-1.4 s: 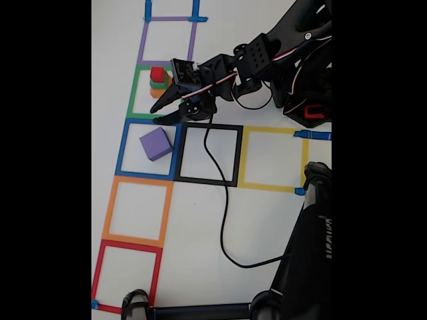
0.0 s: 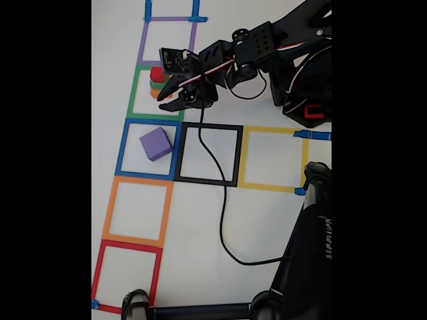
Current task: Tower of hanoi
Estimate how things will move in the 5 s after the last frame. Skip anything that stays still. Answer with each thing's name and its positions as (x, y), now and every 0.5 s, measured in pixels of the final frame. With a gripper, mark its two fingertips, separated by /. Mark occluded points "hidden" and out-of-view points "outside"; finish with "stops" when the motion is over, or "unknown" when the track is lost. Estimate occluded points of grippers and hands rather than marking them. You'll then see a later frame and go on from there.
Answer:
black robot gripper: (157, 99)/(159, 107) (163, 80)/(163, 95) (169, 61)/(166, 83) (171, 51)/(166, 78) (167, 54)/(162, 83) (163, 57)/(157, 87) (159, 61)/(153, 91) (156, 64)/(152, 92) (156, 65)/(152, 87) (156, 66)/(153, 83) (154, 66)/(151, 81)

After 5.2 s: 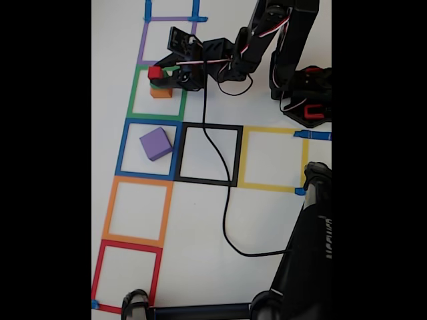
red cube: (155, 73) (155, 70) (155, 66) (180, 81) (173, 112) (165, 125) (158, 132) (152, 139) stops
black robot gripper: (153, 66)/(150, 81) (153, 62)/(151, 79) (153, 58)/(152, 76) (177, 72)/(179, 91) (169, 104)/(171, 121) (160, 117)/(163, 133) (153, 124)/(156, 140) (146, 131)/(149, 147) (147, 129)/(151, 149) (137, 99)/(139, 109) (178, 51)/(177, 59)

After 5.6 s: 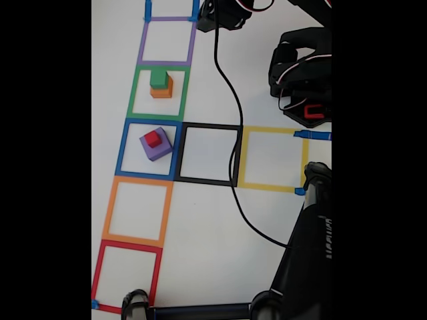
green cube: (159, 79) (159, 79) (159, 79) (159, 79) (159, 79) (159, 79) (159, 79) (156, 77) (152, 72) (147, 68) hidden
black robot gripper: (198, 19)/(197, 27) (187, 36)/(183, 52) (179, 46)/(173, 67) (173, 49)/(166, 77) (168, 54)/(160, 85) (165, 59)/(158, 89) (161, 64)/(156, 92) (156, 64)/(152, 89) (151, 61)/(147, 84) (146, 57)/(142, 78) outside

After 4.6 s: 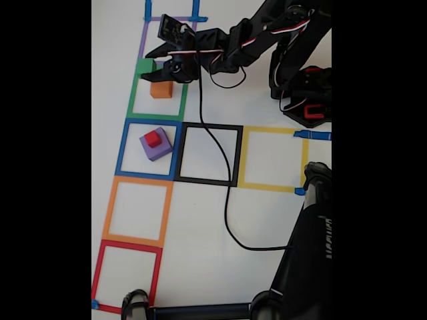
green cube: (146, 67) hidden hidden hidden (171, 19) (167, 31) (167, 36) stops
black robot gripper: (145, 57)/(141, 77) outside outside outside (175, 10)/(165, 26) (170, 20)/(161, 37) (170, 27)/(160, 43) (169, 25)/(159, 43) (166, 17)/(159, 33) (167, 15)/(163, 29) (180, 32)/(180, 44)

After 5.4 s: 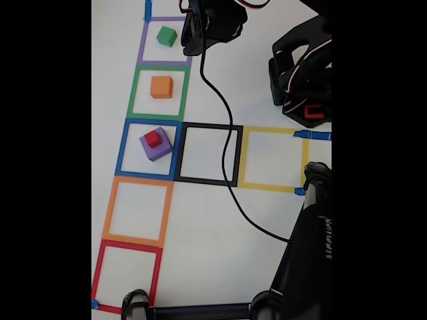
black robot gripper: (182, 43)/(184, 53) (165, 78)/(170, 99) (151, 107)/(159, 137) (150, 108)/(159, 141) (150, 109)/(160, 145) (149, 117)/(159, 152) (147, 123)/(157, 157) (146, 128)/(155, 160) (145, 131)/(152, 159) (145, 131)/(150, 153) (145, 131)/(148, 147)

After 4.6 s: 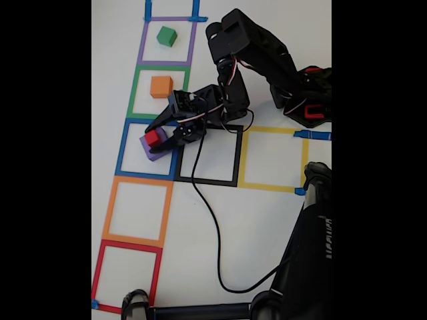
red cube: (153, 139) (153, 137) (143, 132) (133, 95) (147, 31) (157, 18) (164, 18) (160, 19) (161, 21) (165, 24) (165, 26)
black robot gripper: (145, 131)/(149, 151) (145, 131)/(148, 145) (135, 125)/(138, 142) (127, 89)/(128, 106) (144, 24)/(140, 46) (156, 10)/(150, 30) (165, 9)/(157, 28) (162, 10)/(153, 27) (163, 13)/(154, 27) (166, 16)/(157, 29) (165, 17)/(156, 31)

